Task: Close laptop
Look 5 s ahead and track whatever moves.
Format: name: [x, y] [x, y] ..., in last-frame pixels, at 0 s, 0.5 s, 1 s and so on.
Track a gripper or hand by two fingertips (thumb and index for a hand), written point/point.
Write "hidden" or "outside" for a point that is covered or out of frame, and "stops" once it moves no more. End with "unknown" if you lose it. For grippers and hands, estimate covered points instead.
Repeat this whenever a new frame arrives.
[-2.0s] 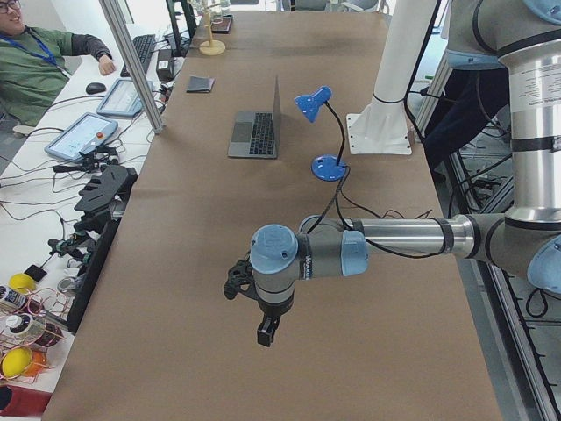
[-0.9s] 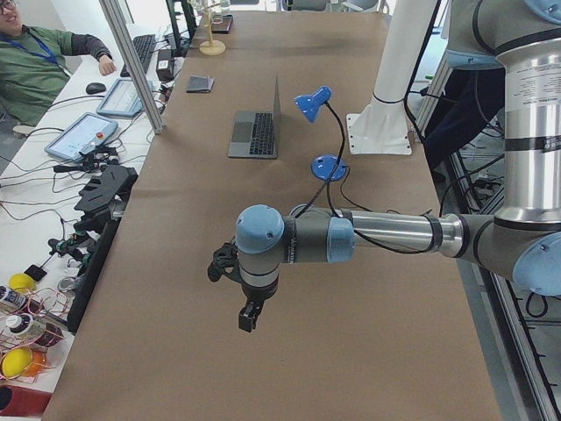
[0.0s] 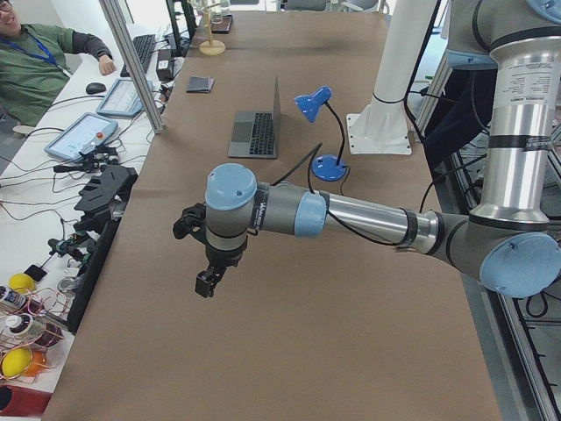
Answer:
robot's left gripper: [198, 283]/[223, 258] [196, 247]/[221, 224] [206, 208]/[225, 184] [227, 175]/[240, 151] [245, 149]/[252, 125] [257, 132]/[262, 110] [268, 122]/[271, 103] [275, 116]/[275, 112] [281, 114]/[281, 114] stops
robot's right gripper: [281, 7]/outside [278, 7]/[274, 1] [277, 13]/[274, 7] [282, 27]/[281, 21] [286, 40]/[288, 35] [290, 50]/[293, 43] [298, 60]/[300, 53] [301, 62]/[301, 62] [297, 68]/[297, 68] [291, 74]/[291, 74] [284, 79]/[284, 79]

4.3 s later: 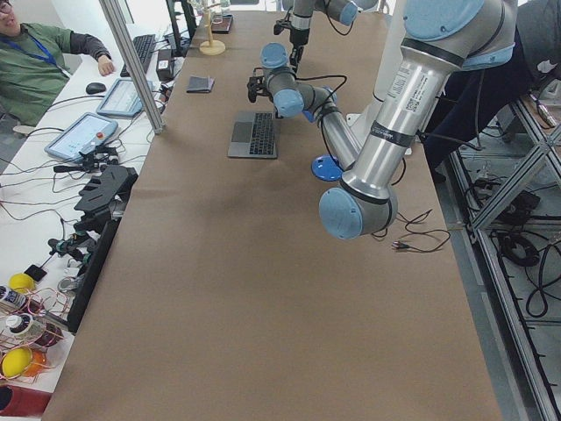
robot's left gripper: [282, 115]/[282, 115] [281, 116]/[281, 116] [280, 115]/[280, 115] [276, 116]/[276, 116] [265, 117]/[265, 117] [253, 118]/[253, 118] [244, 122]/[244, 122] [237, 128]/[237, 128] [231, 135]/[231, 135] [231, 138]/[231, 138] [232, 143]/[232, 143]
robot's right gripper: [294, 72]/[294, 72] [287, 78]/[287, 78] [279, 80]/[279, 80] [270, 80]/[270, 80] [266, 82]/[266, 82] [261, 83]/[261, 83] [250, 89]/[250, 89] [245, 94]/[245, 94] [242, 98]/[242, 98] [241, 101]/[241, 101] [240, 106]/[240, 106]

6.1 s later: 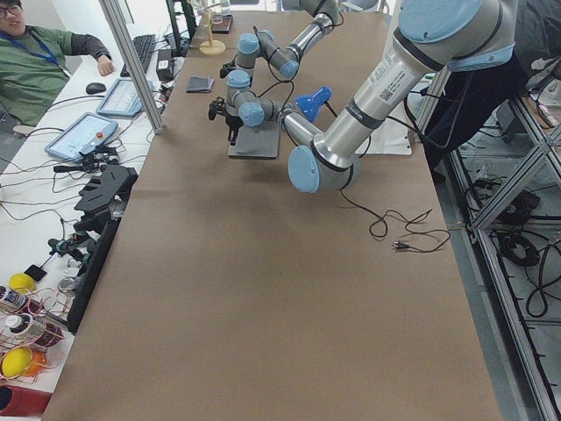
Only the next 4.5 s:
hand on the right: [100, 71]/[104, 75] [100, 71]/[104, 75] [100, 71]/[104, 75] [100, 71]/[104, 75] [98, 45]/[102, 47] [96, 15]/[100, 14] [81, 3]/[83, 0] [60, 5]/[58, 0] [54, 7]/[50, 2] [48, 10]/[43, 4]
hand on the left: outside outside outside outside outside [3, 47]/[5, 57] [4, 49]/[7, 58] [7, 53]/[10, 60] [12, 61]/[16, 66] [18, 68]/[23, 73]
robot's left gripper: [233, 144]/[233, 144] [234, 138]/[235, 135] [235, 146]/[244, 135] [226, 182]/[241, 167] [230, 246]/[247, 225] [240, 282]/[253, 255] [257, 296]/[266, 266] [257, 288]/[266, 259] [262, 292]/[270, 262] [261, 291]/[270, 262]
robot's right gripper: [240, 109]/[240, 109] [244, 92]/[245, 91] [254, 70]/[256, 62] [267, 39]/[267, 28] [288, 10]/[285, 1] [303, 3]/outside stops

